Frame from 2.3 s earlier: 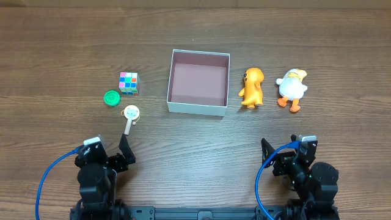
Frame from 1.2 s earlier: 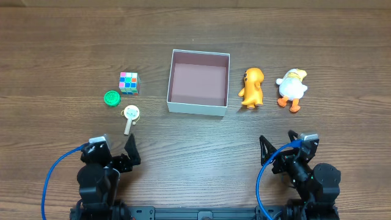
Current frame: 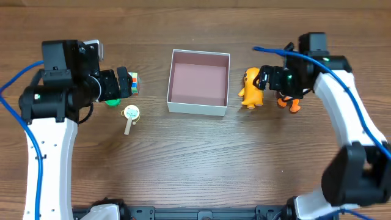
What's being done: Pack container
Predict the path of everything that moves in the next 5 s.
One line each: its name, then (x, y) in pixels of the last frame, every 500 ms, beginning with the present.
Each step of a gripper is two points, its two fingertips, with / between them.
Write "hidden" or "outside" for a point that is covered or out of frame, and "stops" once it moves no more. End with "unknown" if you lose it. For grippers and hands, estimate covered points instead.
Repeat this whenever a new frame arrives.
orange dinosaur toy: (252, 88) (257, 86) (261, 84) (209, 67) (187, 76) (181, 85) stops
white plush duck: (292, 89) (292, 89) (292, 89) hidden (292, 89) (292, 89) (292, 89) (292, 90) (258, 76) (222, 77) (208, 82)
robot's right gripper: (256, 87)/(282, 91) (247, 92)/(264, 94) (264, 89)/(267, 89) (202, 71)/(205, 71) (185, 83)/(190, 83) (181, 79)/(201, 78) (287, 72)/(311, 80) (289, 90)/(300, 94) (268, 81)/(275, 82) (208, 79)/(214, 78) (206, 84)/(225, 80)

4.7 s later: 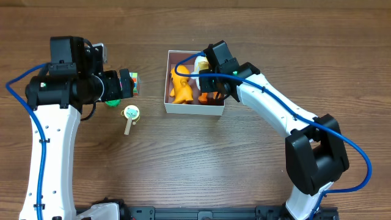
white plush duck: (208, 79) (208, 85) (208, 89) stops
multicolored puzzle cube: (129, 83) (129, 83) (129, 83) (129, 83) (130, 83) (134, 84) (134, 84) (134, 83) (133, 78) (146, 76) (167, 74)
robot's left gripper: (101, 90)/(132, 84) (101, 90)/(132, 84) (100, 88)/(132, 81) (107, 88)/(135, 82) (124, 82)/(151, 82) (127, 86)/(145, 85) (119, 66)/(141, 64) (124, 86)/(147, 83) (129, 89)/(143, 88) (137, 57)/(153, 56) (196, 62)/(211, 66)
robot's right gripper: (206, 82)/(214, 81) (204, 70)/(233, 64) (240, 76)/(275, 76) (281, 78)/(316, 91) (281, 77)/(315, 91) (281, 78)/(315, 91) (281, 81)/(316, 94) (281, 81)/(316, 95) (281, 81)/(316, 95) (282, 80)/(317, 93) (315, 76)/(348, 97)

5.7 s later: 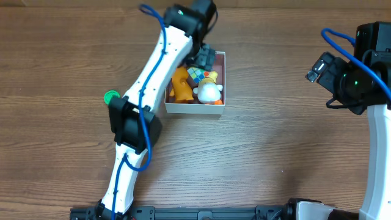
green round toy: (112, 98) (112, 98) (112, 98) (112, 97) (112, 95) (129, 92) (159, 90) (188, 87) (194, 86) stops
robot's left gripper: (178, 62)/(205, 68) (101, 57)/(136, 55) (94, 101)/(119, 94) (105, 104)/(126, 98) (109, 106)/(123, 102) (106, 102)/(119, 98) (162, 57)/(179, 59) (186, 85)/(207, 91) (134, 71)/(165, 76) (120, 110)/(145, 106) (125, 124)/(146, 122)
robot's right gripper: (314, 78)/(348, 98) (314, 83)/(348, 103) (313, 87)/(348, 106) (313, 88)/(348, 107) (313, 89)/(348, 108) (313, 88)/(348, 108) (313, 89)/(348, 108) (313, 89)/(348, 108) (313, 90)/(348, 109) (313, 93)/(348, 112) (312, 95)/(348, 115)

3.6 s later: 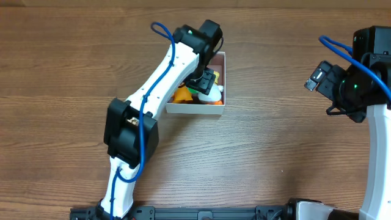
small wooden rattle drum: (131, 118) (131, 118) (131, 118) (131, 118) (133, 115) (133, 110) (144, 96) (147, 97) stops
robot's left gripper: (182, 84)/(204, 92) (120, 72)/(152, 73) (122, 117)/(146, 113) (128, 124)/(146, 122) (135, 123)/(138, 123) (132, 122)/(136, 122) (132, 81)/(138, 80) (133, 82)/(153, 78) (147, 106)/(161, 99) (149, 107)/(158, 101) (149, 108)/(153, 106)
robot's right gripper: (313, 89)/(348, 108) (313, 90)/(348, 109) (313, 93)/(348, 113) stops

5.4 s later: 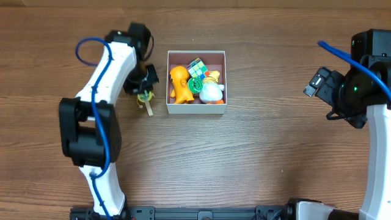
small wooden rattle drum: (146, 101) (146, 101) (146, 101) (146, 101) (146, 101) (152, 90) (179, 70) (187, 78) stops
robot's left gripper: (145, 92)/(147, 92) (135, 96)/(151, 92) (142, 105)/(154, 102) (144, 111)/(153, 109) (148, 110)/(149, 109) (144, 96)/(145, 96) (185, 78)/(187, 78) (151, 69)/(186, 71) (57, 107)/(105, 96) (61, 103)/(108, 92) (62, 102)/(109, 91)
robot's right gripper: (312, 96)/(347, 115) (312, 96)/(347, 115) (312, 95)/(347, 115) (312, 94)/(347, 114) (312, 94)/(347, 114) (312, 94)/(347, 114) (312, 94)/(347, 113) (309, 88)/(345, 105) (319, 136)/(362, 137) (314, 142)/(356, 143) (301, 121)/(341, 118)

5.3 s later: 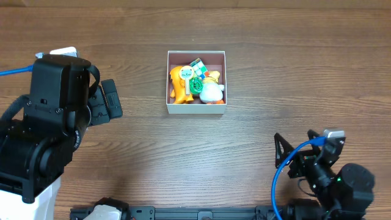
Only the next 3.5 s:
robot's left gripper: (62, 101)/(109, 91) (62, 101)/(109, 91) (62, 101)/(109, 91) (62, 101)/(109, 91) (35, 87)/(78, 65) (81, 130)/(112, 118) (92, 137)/(122, 128) (92, 137)/(122, 128)
robot's right gripper: (277, 138)/(309, 134) (266, 147)/(294, 144) (263, 150)/(290, 147) stops

